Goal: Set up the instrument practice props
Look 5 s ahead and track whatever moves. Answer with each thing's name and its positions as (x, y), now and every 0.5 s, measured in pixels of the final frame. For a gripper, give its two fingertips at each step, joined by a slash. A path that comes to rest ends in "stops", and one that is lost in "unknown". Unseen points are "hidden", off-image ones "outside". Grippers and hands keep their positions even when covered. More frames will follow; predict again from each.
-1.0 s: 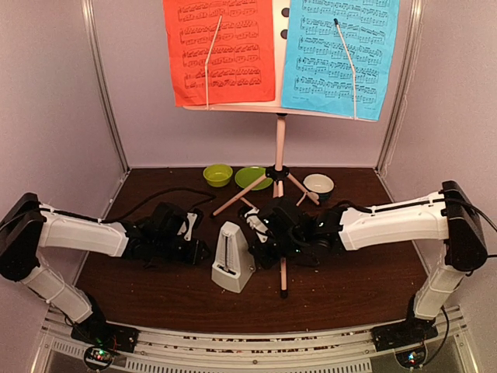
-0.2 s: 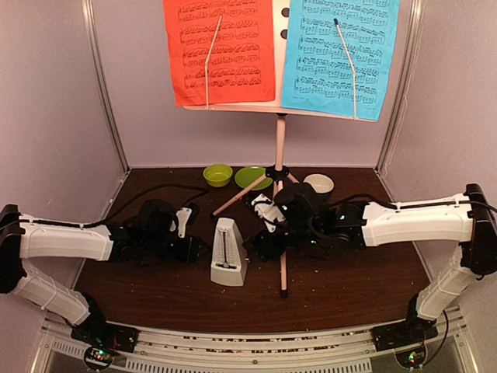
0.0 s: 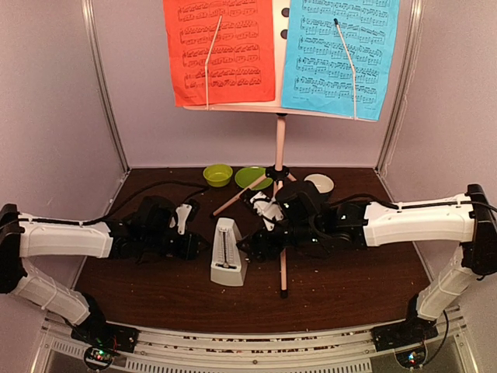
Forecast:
robot's left gripper: (199, 243)/(209, 246) (204, 239)/(214, 242) (205, 238)/(215, 241) (205, 238)/(215, 241) (190, 227)/(207, 234) (184, 230)/(202, 236) (182, 231)/(200, 237) (184, 232)/(202, 239) (185, 232)/(202, 239) (180, 227)/(198, 233) (149, 201)/(171, 202)
robot's right gripper: (238, 246)/(256, 229) (224, 243)/(242, 231) (226, 237)/(239, 230) (230, 242)/(247, 232) (236, 224)/(255, 212) (237, 238)/(261, 221) (226, 236)/(253, 220) (232, 235)/(257, 221) (256, 238)/(280, 223) (271, 237)/(294, 218) (281, 211)/(312, 190)

